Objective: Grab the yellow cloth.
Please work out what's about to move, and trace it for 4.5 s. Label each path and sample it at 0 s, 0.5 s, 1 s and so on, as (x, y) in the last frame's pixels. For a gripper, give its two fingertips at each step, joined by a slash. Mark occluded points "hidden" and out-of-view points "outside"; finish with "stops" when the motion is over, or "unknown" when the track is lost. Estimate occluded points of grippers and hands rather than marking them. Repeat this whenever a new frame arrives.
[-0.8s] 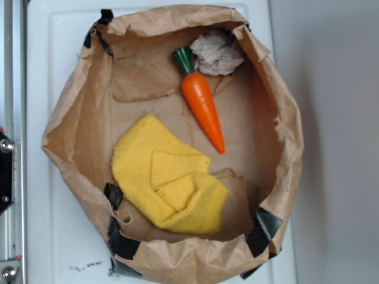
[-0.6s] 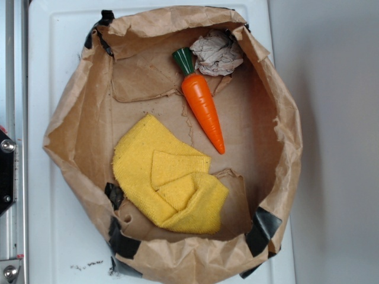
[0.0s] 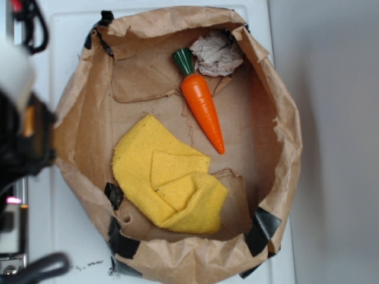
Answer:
yellow cloth: (168, 179) (168, 179) (168, 179) (168, 179) (168, 179) (168, 179) (168, 178) (168, 177) (167, 174) (167, 168)
orange toy carrot: (200, 101) (200, 101) (200, 101) (200, 101) (200, 101) (200, 101) (200, 102) (199, 103) (185, 113) (178, 118)
black robot gripper: outside (130, 194)/(121, 93) (144, 189)/(135, 93) (142, 200)/(133, 105) (140, 211)/(131, 117) (167, 223)/(163, 141) (184, 227)/(183, 161) (186, 219)/(185, 174) (187, 210)/(187, 188) (190, 192)/(190, 179)

